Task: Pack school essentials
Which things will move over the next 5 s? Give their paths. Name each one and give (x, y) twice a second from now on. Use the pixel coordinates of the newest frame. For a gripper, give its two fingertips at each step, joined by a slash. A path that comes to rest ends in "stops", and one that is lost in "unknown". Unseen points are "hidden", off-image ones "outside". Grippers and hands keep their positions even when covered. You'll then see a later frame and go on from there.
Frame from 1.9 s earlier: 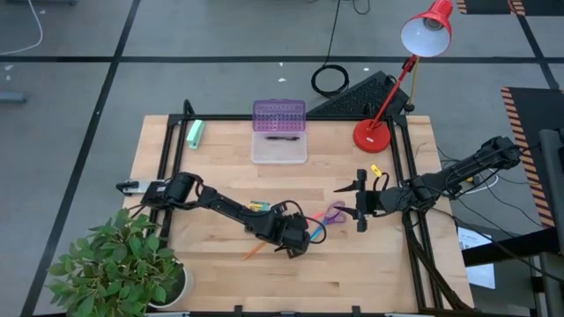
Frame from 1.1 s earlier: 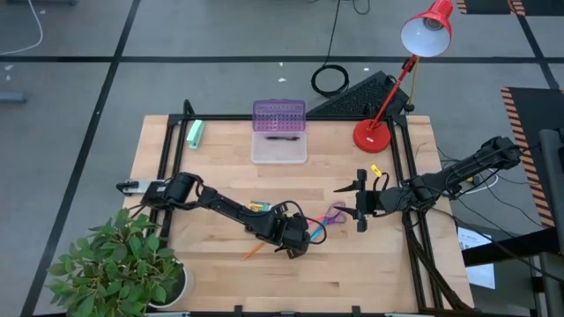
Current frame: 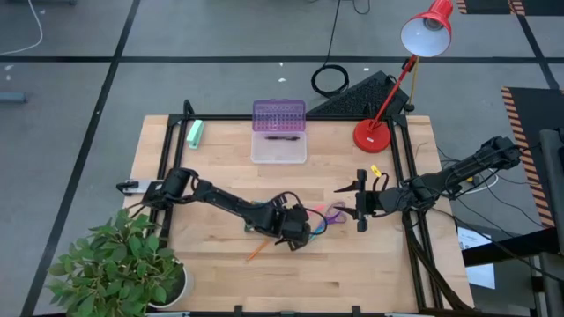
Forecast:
pink pen: (304, 217) (308, 205) (309, 195) (312, 194) (314, 196) (315, 197) (316, 196) (320, 193) (324, 191) stops
robot's left gripper: (297, 217)/(297, 219) (298, 208)/(299, 210) (299, 196)/(299, 198) (301, 195)/(302, 197) (304, 197)/(304, 199) (304, 198)/(304, 200) (304, 195)/(305, 205) (296, 183)/(299, 197) (295, 180)/(299, 194) (298, 181)/(300, 196) (309, 183)/(311, 198)
robot's right gripper: (334, 206)/(334, 192) (334, 206)/(334, 192) (335, 200)/(336, 184) (333, 201)/(333, 183) (330, 200)/(329, 190) (330, 197)/(330, 195) (330, 195)/(330, 194) (340, 191)/(340, 190) stops

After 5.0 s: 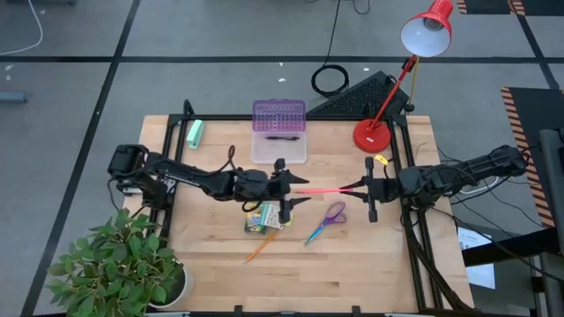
pink pen: (323, 190) (323, 190) (323, 190) (319, 188) (311, 168) (300, 138) (289, 128) (284, 139) (282, 144) stops
robot's left gripper: (309, 183)/(311, 198) (312, 187)/(313, 195) (312, 190)/(312, 192) (309, 189)/(309, 191) (297, 175)/(297, 177) (289, 140)/(289, 142) (276, 129)/(277, 131) (275, 142)/(276, 144) (274, 147)/(275, 149) (272, 149)/(273, 151) (272, 144)/(273, 146)
robot's right gripper: (340, 191)/(340, 189) (340, 190)/(340, 189) (340, 190)/(340, 189) (340, 192)/(340, 180) (345, 188)/(348, 167) stops

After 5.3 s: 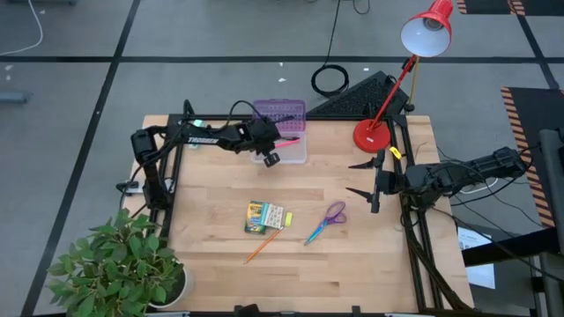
purple and blue scissors: (328, 221) (328, 221) (328, 221) (328, 221) (328, 221) (328, 221) (328, 221) (328, 221) (327, 220) (325, 217) (319, 214)
robot's left gripper: (273, 142)/(274, 144) (283, 143)/(285, 145) (288, 178)/(289, 181) (274, 202)/(275, 205) (269, 222)/(269, 225) (268, 230)/(269, 234) (270, 231)/(271, 234) (270, 231)/(271, 234) (270, 231)/(271, 234) (270, 231)/(271, 234) (275, 224)/(275, 227)
robot's right gripper: (346, 187)/(349, 168) (346, 187)/(349, 168) (341, 194)/(342, 175) (333, 203)/(333, 186) (335, 212)/(335, 197) (344, 229)/(344, 214) (338, 230)/(338, 218) (340, 227)/(340, 221) (341, 223)/(341, 223) (337, 221)/(337, 221) (330, 221)/(330, 220)

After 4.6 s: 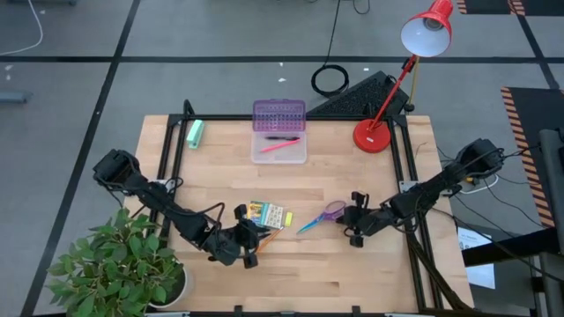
purple and blue scissors: (324, 217) (317, 213) (317, 200) (318, 184) (316, 176) (312, 174) stops
robot's left gripper: (271, 231)/(271, 234) (275, 223)/(276, 226) (278, 222)/(280, 228) (286, 196)/(288, 209) (290, 178)/(294, 190) (287, 169)/(293, 180) (289, 171)/(295, 182) stops
robot's right gripper: (335, 222)/(335, 221) (329, 219)/(329, 218) (329, 206)/(329, 206) (328, 190)/(328, 189) (325, 180)/(325, 180) (320, 180)/(320, 179) stops

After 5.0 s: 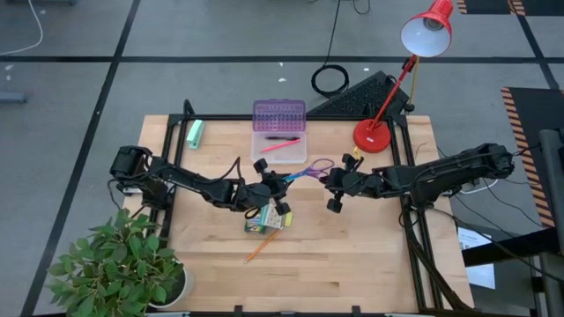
purple and blue scissors: (309, 172) (309, 172) (309, 172) (308, 172) (308, 171) (308, 171) (307, 170) (304, 160) (294, 147) (282, 139) (281, 141)
robot's left gripper: (291, 174)/(294, 179) (291, 174)/(294, 179) (292, 176)/(294, 179) (292, 176)/(294, 179) (292, 176)/(294, 179) (292, 175)/(294, 179) (292, 175)/(294, 179) (292, 164)/(293, 168) (281, 144)/(282, 147) (270, 139)/(272, 143) (270, 143)/(271, 146)
robot's right gripper: (319, 180)/(320, 179) (319, 180)/(320, 179) (319, 180)/(320, 179) (319, 180)/(320, 179) (319, 180)/(320, 179) (317, 186)/(321, 175) (325, 182)/(330, 167) (343, 183)/(347, 168) stops

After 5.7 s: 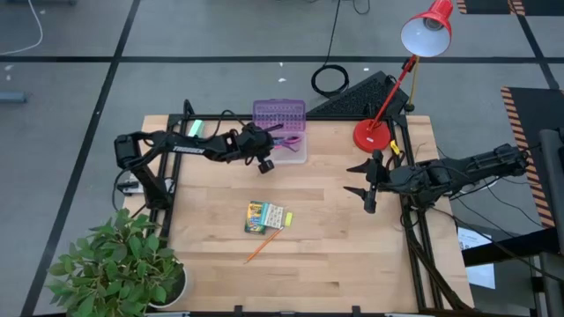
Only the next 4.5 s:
robot's left gripper: (271, 144)/(272, 147) (271, 146)/(272, 150) (269, 144)/(273, 150) (272, 143)/(276, 149) (275, 162)/(278, 170) (268, 210)/(270, 219) (260, 238)/(262, 248) (258, 247)/(260, 256) stops

